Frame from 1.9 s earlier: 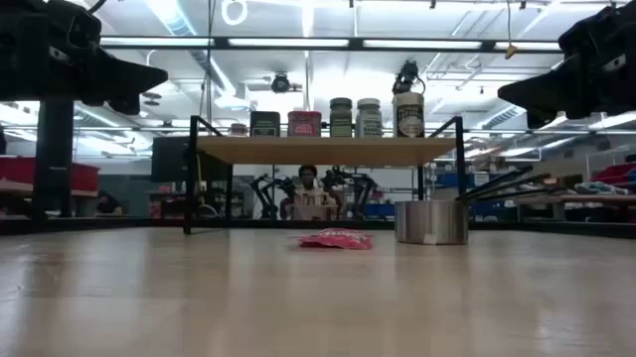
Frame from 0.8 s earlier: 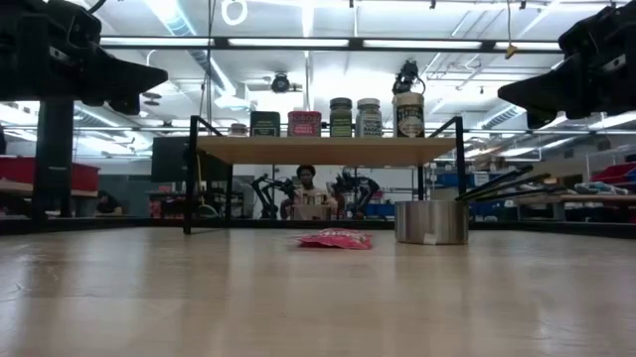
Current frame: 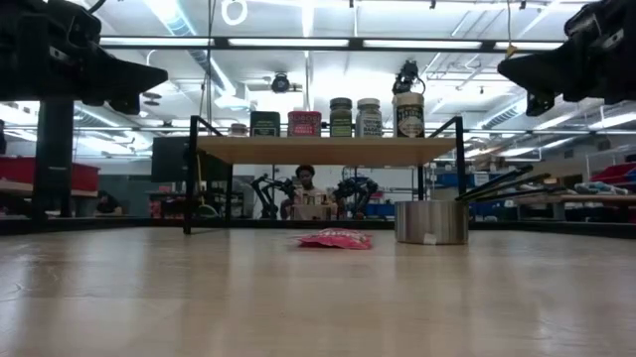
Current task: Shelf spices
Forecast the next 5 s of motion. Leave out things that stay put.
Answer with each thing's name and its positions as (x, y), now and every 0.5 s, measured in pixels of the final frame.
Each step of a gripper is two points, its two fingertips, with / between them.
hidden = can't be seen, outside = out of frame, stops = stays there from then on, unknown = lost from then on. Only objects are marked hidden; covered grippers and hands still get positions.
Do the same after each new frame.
robot's left gripper: (165, 76)/(164, 75) (161, 38)/(160, 37) outside outside outside outside (256, 3)/outside (252, 17)/(260, 10) (250, 23)/(258, 16) stops
robot's right gripper: (497, 71)/(495, 73) (499, 23)/(498, 25) outside outside outside outside (404, 13)/(405, 14) (397, 32)/(402, 36) (407, 85)/(415, 89) (397, 100)/(405, 110) (394, 112)/(400, 120)

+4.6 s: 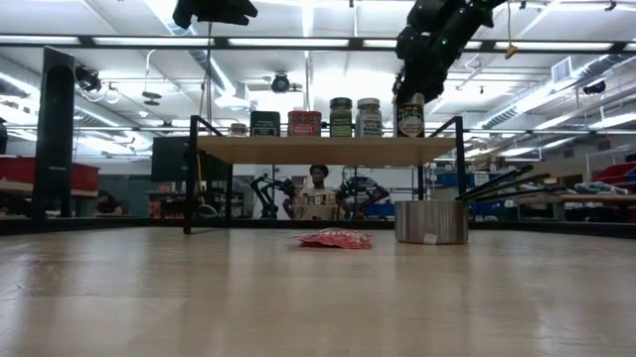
furikake seasoning jar: (409, 117) (414, 104) (418, 91) (439, 44) (480, 55) (505, 64) (526, 71) (566, 133) (546, 169) (523, 182) (509, 183)
robot's right gripper: (396, 104)/(403, 115) (395, 112)/(400, 120) (402, 87)/(407, 97) (428, 11)/(431, 31) (463, 33)/(473, 49) (468, 81)/(477, 99) (497, 41)/(497, 78) (538, 105)/(536, 130) (500, 161)/(510, 170) (488, 154)/(495, 165) (471, 134)/(478, 150)

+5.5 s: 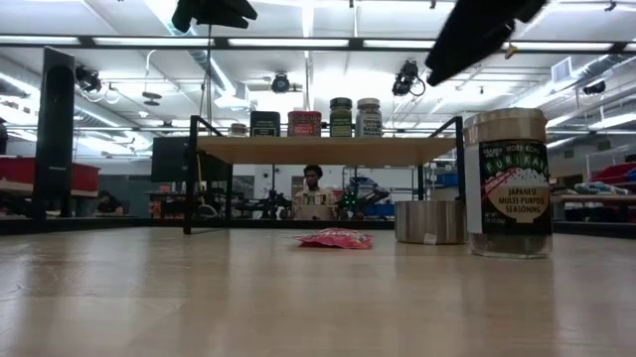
white-label bagel seasoning jar: (369, 120) (369, 120) (369, 120) (369, 120) (369, 120) (369, 120) (369, 120) (379, 75) (386, 30) (379, 85) (374, 156)
robot's left gripper: (250, 26)/(258, 18) (250, 26)/(258, 18) (249, 26)/(258, 18) (249, 26)/(258, 18) (248, 36)/(256, 29) (249, 35)/(257, 28) (248, 36)/(257, 28) (246, 40)/(255, 32) (249, 34)/(258, 26) stops
robot's right gripper: (428, 70)/(430, 85) (389, 36)/(396, 40) (385, 14)/(397, 19) (368, 62)/(378, 73) (359, 95)/(368, 107) (357, 103)/(365, 113) (358, 105)/(364, 112) (369, 58)/(375, 67) outside (362, 40)/(371, 64) (342, 117)/(359, 134)

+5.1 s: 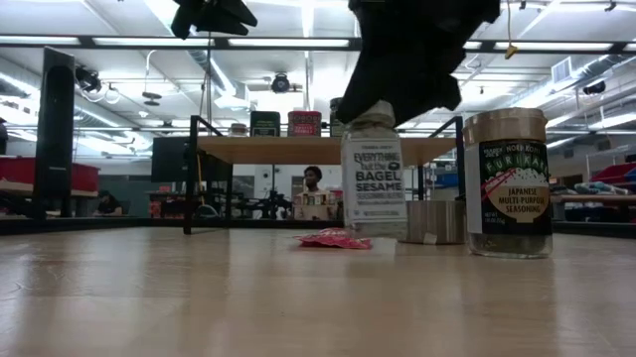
white-label bagel seasoning jar: (374, 170) (403, 176) (412, 181) (415, 185) stops
green oregano jar: (341, 119) (341, 119) (341, 119) (341, 119) (341, 119) (341, 119) (341, 119) (341, 119) (341, 119) (341, 91) (333, 61)
robot's right gripper: (346, 121)/(364, 137) (376, 131)/(396, 142) (379, 131)/(400, 143) (376, 118)/(393, 133) (355, 8)/(361, 31) (355, 30)/(364, 45) (336, 75)/(347, 89) (330, 97)/(342, 106) (331, 105)/(341, 112) (330, 100)/(337, 106) outside/(344, 14)

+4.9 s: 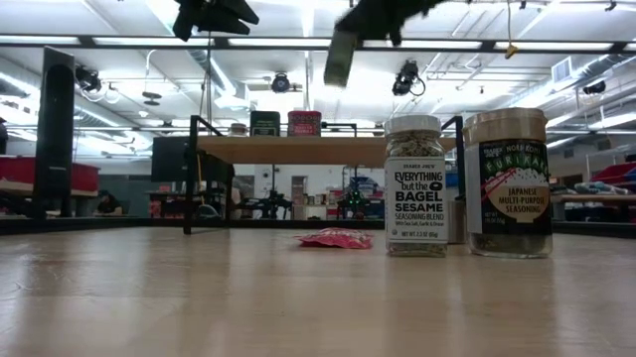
green oregano jar: (341, 55) (304, 88) (267, 121) (250, 144) (232, 166) (227, 182) stops
robot's left gripper: (251, 32)/(260, 23) (251, 32)/(260, 22) (250, 33)/(259, 24) (250, 34)/(258, 26) (250, 34)/(258, 25) (250, 34)/(258, 25) (270, 48)/(281, 43) (299, 57)/(315, 60) (311, 88)/(320, 88) (308, 108)/(316, 108) (308, 132)/(311, 134)
robot's right gripper: (337, 27)/(343, 38) outside (251, 67)/(261, 89) (220, 111)/(239, 128) (217, 113)/(237, 132) (208, 89)/(231, 116) outside outside outside outside outside

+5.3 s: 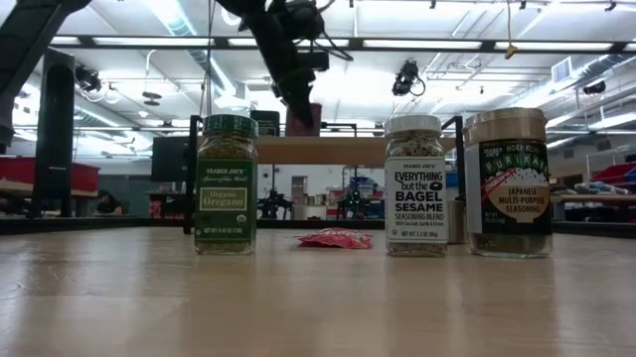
red spice tin: (303, 123) (291, 32) (223, 20) (183, 130) (195, 186) (201, 201) stops
robot's left gripper: (308, 125)/(311, 126) (316, 22)/(318, 15) (235, 13)/outside (200, 144)/(193, 138) (219, 193)/(218, 187) (219, 206)/(220, 198) (214, 150)/(213, 143) (246, 29)/(252, 27) (257, 65)/(259, 69) (266, 104)/(267, 113) (264, 118)/(268, 120)

